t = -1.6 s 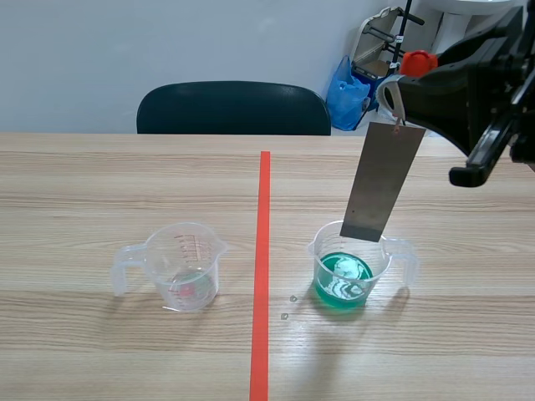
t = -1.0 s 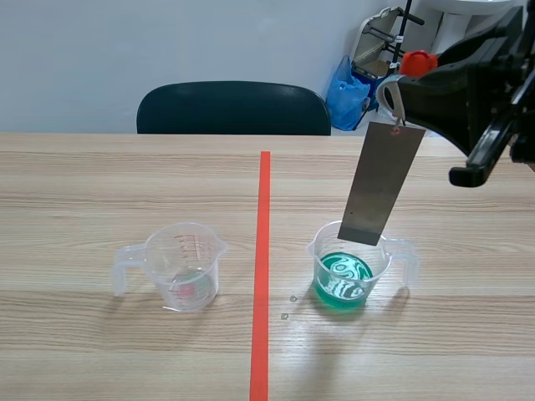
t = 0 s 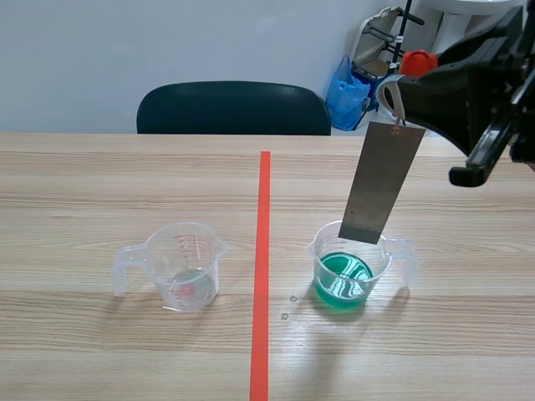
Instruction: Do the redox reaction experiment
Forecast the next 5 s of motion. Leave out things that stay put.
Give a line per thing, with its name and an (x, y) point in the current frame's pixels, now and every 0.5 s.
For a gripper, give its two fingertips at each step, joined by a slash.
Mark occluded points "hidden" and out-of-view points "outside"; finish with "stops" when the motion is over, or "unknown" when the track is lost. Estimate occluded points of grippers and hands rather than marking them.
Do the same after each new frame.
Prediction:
robot's left gripper: outside outside outside outside outside outside (131, 229)/(131, 229) (289, 210)/(289, 210) (316, 212)/(316, 212) (321, 208)/(321, 208) (288, 212)/(288, 212)

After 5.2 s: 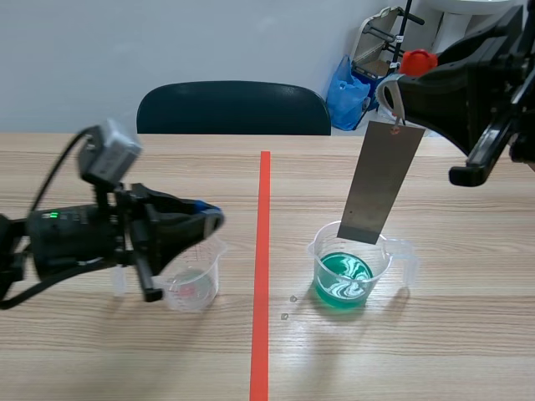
robot's left gripper: (205, 206)/(205, 206) outside outside outside outside stops

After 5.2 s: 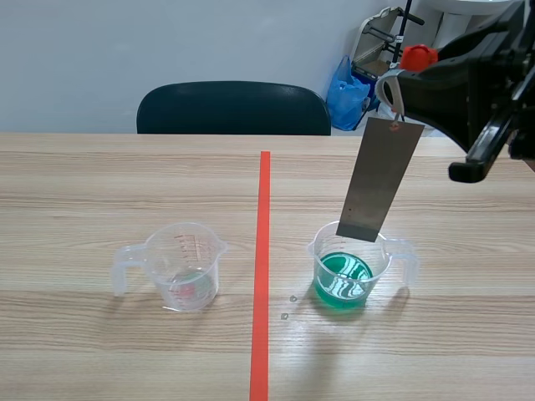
grey metal strip: (378, 178) (354, 163) (330, 148) (292, 143) (235, 153) (177, 162) (158, 176) stops
red alligator clip: (411, 76) (385, 56) (358, 37) (314, 30) (244, 43) (174, 56) (146, 75) (144, 79) stops
robot's right gripper: (390, 81)/(392, 79) (390, 81)/(392, 79) (373, 43)/(375, 42) (280, 12)/(282, 11) (186, 26)/(189, 26) (151, 62)/(154, 61) (131, 81)/(133, 80) stops

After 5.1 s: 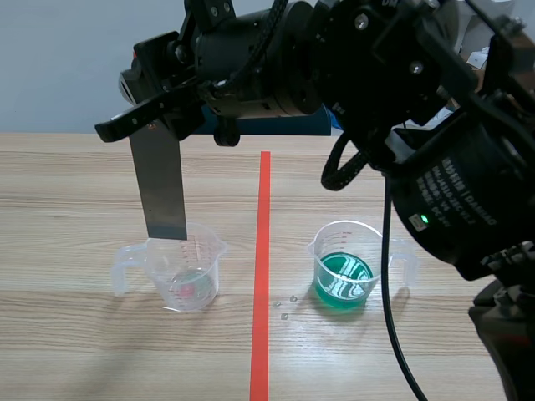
grey metal strip: (160, 178) (160, 178) (160, 178) (161, 178) (161, 179) (169, 197) (177, 227) (185, 238) (189, 238) (188, 238) (186, 254)
red alligator clip: (145, 79) (145, 80) (145, 80) (145, 80) (145, 81) (148, 85) hidden (168, 167) stops
robot's right gripper: (133, 81)/(135, 80) (133, 82)/(136, 82) (133, 82)/(136, 82) (134, 83)/(136, 82) (134, 83)/(136, 82) (139, 92)/(141, 91) (148, 146)/(150, 145) (163, 165)/(165, 163) (164, 165)/(166, 164) (148, 182)/(179, 152) (121, 242)/(164, 168)

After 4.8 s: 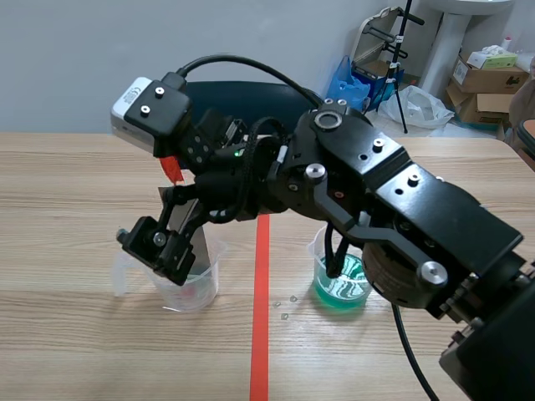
grey metal strip: (187, 237) (184, 280) (184, 289) (184, 290) (184, 290) (184, 290) (184, 290) (184, 290) hidden hidden hidden
red alligator clip: (171, 168) hidden hidden (140, 277) (140, 277) (140, 277) (140, 277) (140, 277) (142, 278) stops
robot's right gripper: (126, 230)/(172, 160) (103, 274)/(142, 191) (103, 282)/(142, 199) (103, 282)/(142, 199) (103, 282)/(142, 199) (103, 282)/(142, 199) (103, 282)/(142, 199) (102, 282)/(142, 198) (102, 282)/(142, 198) (96, 270)/(140, 188) (141, 280)/(189, 199)

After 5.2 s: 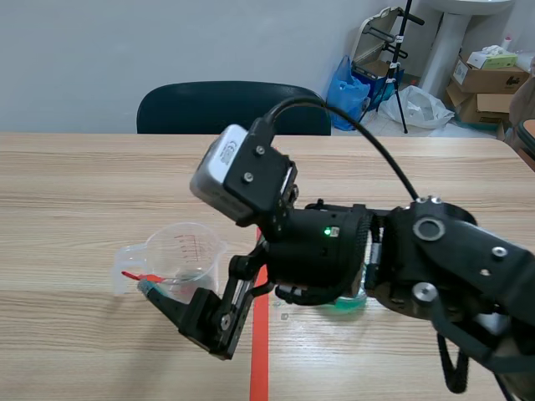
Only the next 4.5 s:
robot's right gripper: (154, 269)/(206, 182) (250, 212)/(314, 128) (312, 236)/(382, 147) (368, 196)/(442, 113) (367, 208)/(439, 125) (367, 209)/(439, 126) (367, 209)/(439, 126) (367, 213)/(438, 130) (367, 217)/(438, 134) (368, 229)/(437, 146)

